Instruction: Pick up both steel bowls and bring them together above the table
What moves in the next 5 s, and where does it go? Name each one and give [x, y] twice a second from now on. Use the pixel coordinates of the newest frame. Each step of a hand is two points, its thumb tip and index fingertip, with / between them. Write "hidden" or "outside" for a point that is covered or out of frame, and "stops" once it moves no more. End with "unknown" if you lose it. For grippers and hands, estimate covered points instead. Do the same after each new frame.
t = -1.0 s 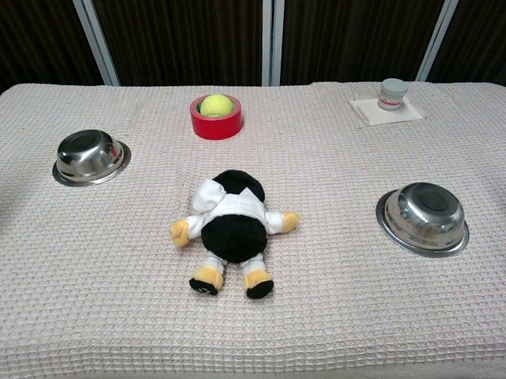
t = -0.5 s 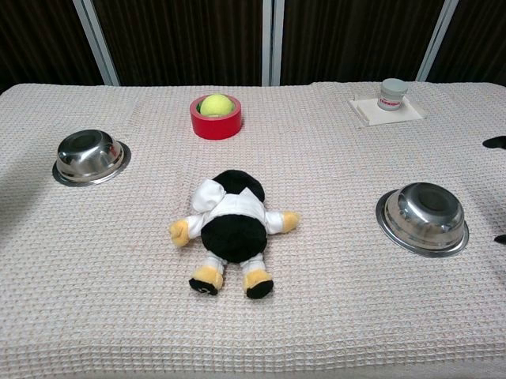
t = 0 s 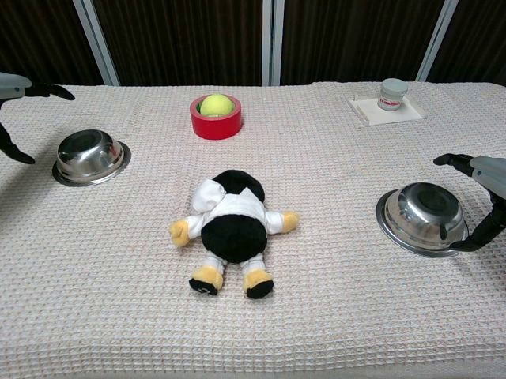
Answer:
steel bowl: [91, 159] [91, 159] [87, 163] [91, 142] [85, 28] [163, 13] [181, 15] [177, 17] [102, 45] [63, 124] [75, 153]
steel bowl: [422, 220] [421, 218] [414, 213] [416, 184] [430, 62] [324, 16] [224, 14] [220, 14] [337, 46] [433, 160] [424, 204]
left robot hand: [34, 162]/[74, 99] [63, 174]/[100, 116] [72, 178]/[104, 134] [79, 156]/[106, 114] [92, 34]/[83, 0] [157, 0]/[150, 0] [180, 0]/[174, 0] [180, 2]/[171, 0] [97, 59]/[92, 11] [52, 145]/[80, 87] [51, 164]/[90, 94]
right robot hand: [451, 246]/[434, 162] [434, 249]/[419, 169] [424, 243]/[406, 173] [423, 216]/[413, 144] [421, 103]/[431, 16] [304, 20]/[336, 0] [203, 13]/[237, 0] [203, 13]/[236, 0] [323, 79]/[351, 10] [437, 196]/[435, 116] [441, 231]/[429, 152]

